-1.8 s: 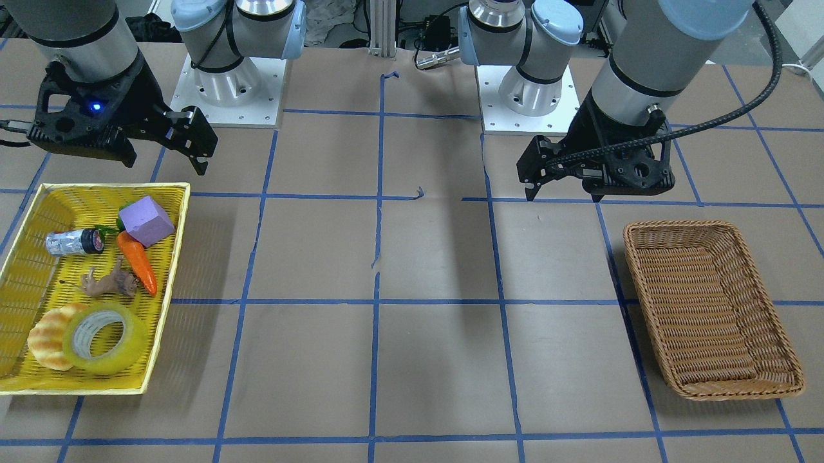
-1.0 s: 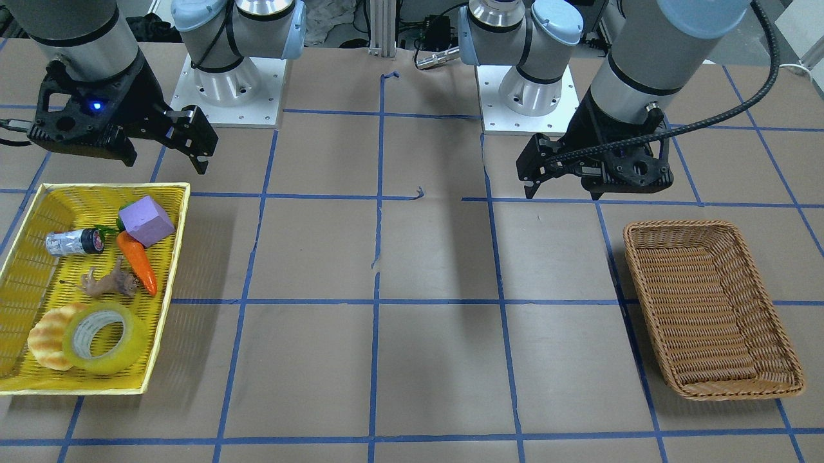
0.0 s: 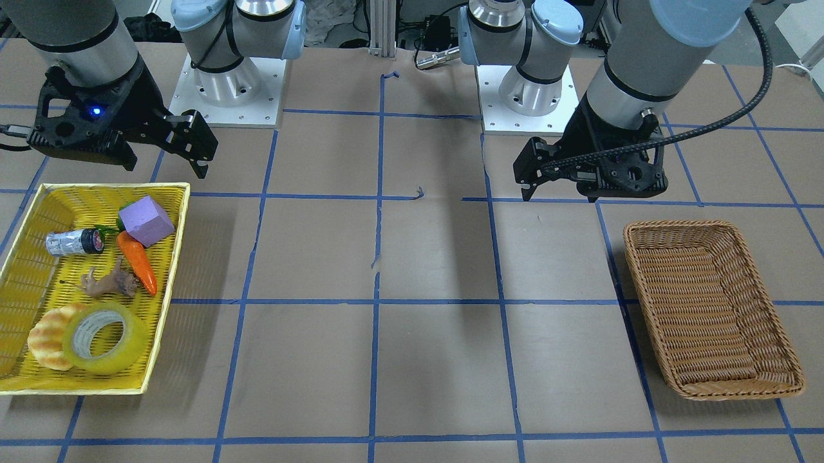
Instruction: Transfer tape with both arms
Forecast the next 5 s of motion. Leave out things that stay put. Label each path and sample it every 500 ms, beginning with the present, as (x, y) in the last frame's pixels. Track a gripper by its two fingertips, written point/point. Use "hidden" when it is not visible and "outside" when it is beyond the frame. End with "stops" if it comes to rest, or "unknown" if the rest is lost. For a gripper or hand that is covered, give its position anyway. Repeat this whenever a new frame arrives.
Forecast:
yellow tape roll: (104, 337) (104, 337) (104, 337) (104, 337) (104, 337) (104, 337) (104, 337) (104, 337) (101, 335) (79, 320) (117, 299)
robot's right gripper: (203, 174)/(138, 167) (203, 174)/(138, 167) (202, 175)/(137, 169) (160, 208)/(90, 215) (114, 254)/(46, 279) (125, 283)/(69, 316) (132, 296)/(83, 330) (140, 293)/(96, 326) (132, 302)/(110, 319) (117, 301)/(106, 309) (114, 270)/(101, 277)

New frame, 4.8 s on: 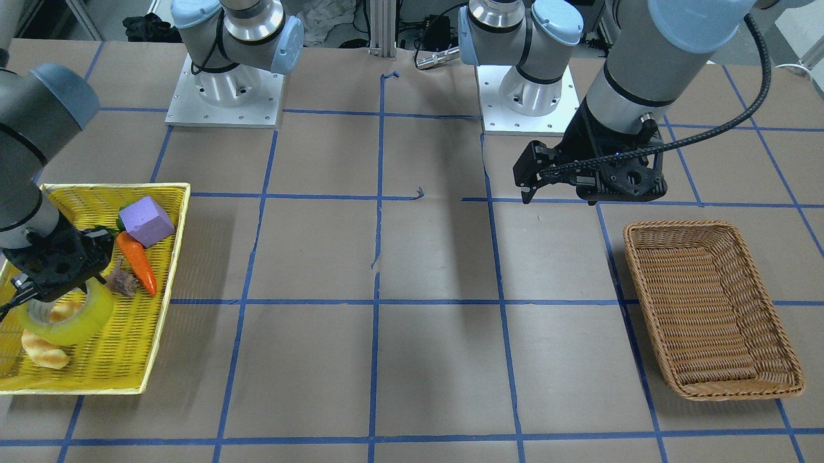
yellow tape roll: (67, 311) (176, 285) (286, 259) (342, 247) (380, 241) (410, 237) stops
robot's left gripper: (586, 199)/(527, 198) (586, 199)/(527, 198) (586, 200)/(527, 199) (585, 200)/(527, 199) (585, 200)/(526, 199) (585, 201)/(526, 200) (584, 201)/(525, 199) (558, 196)/(502, 193) (483, 210)/(433, 207) (452, 222)/(409, 218) (452, 232)/(410, 228)
robot's right gripper: (105, 284)/(93, 292) (182, 265)/(168, 271) (323, 243)/(311, 245) (401, 230)/(390, 232) (429, 229)/(419, 230) (441, 225)/(428, 227) (440, 225)/(396, 232) (325, 242)/(270, 246) (240, 232)/(179, 230) (230, 201)/(167, 199) (230, 196)/(168, 194)

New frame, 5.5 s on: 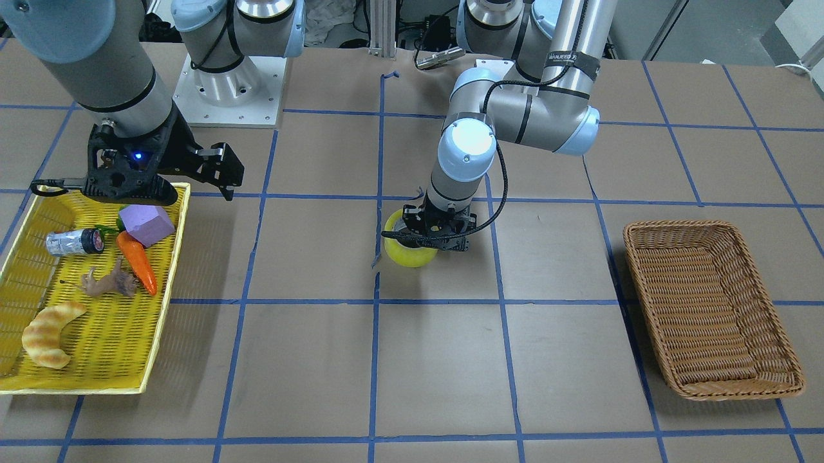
yellow tape roll: (412, 237) (430, 244) (506, 245) (589, 245) (664, 243) (702, 259) (703, 283) (701, 295) (699, 301) stops
robot's left gripper: (445, 238)/(418, 235) (457, 246)/(447, 245) (528, 255)/(517, 253) (627, 250)/(615, 248) (711, 240)/(700, 238) (736, 269)/(724, 266) (735, 292)/(720, 289) (765, 295)/(712, 286) (723, 281)/(669, 275) (631, 235)/(579, 237) (592, 176)/(537, 179)
robot's right gripper: (230, 195)/(168, 193) (229, 195)/(166, 193) (225, 196)/(161, 193) (224, 196)/(160, 193) (225, 196)/(161, 193) (225, 196)/(162, 193) (226, 196)/(162, 193) (227, 196)/(163, 193) (219, 193)/(154, 190) (218, 182)/(152, 178) (221, 173)/(156, 170)

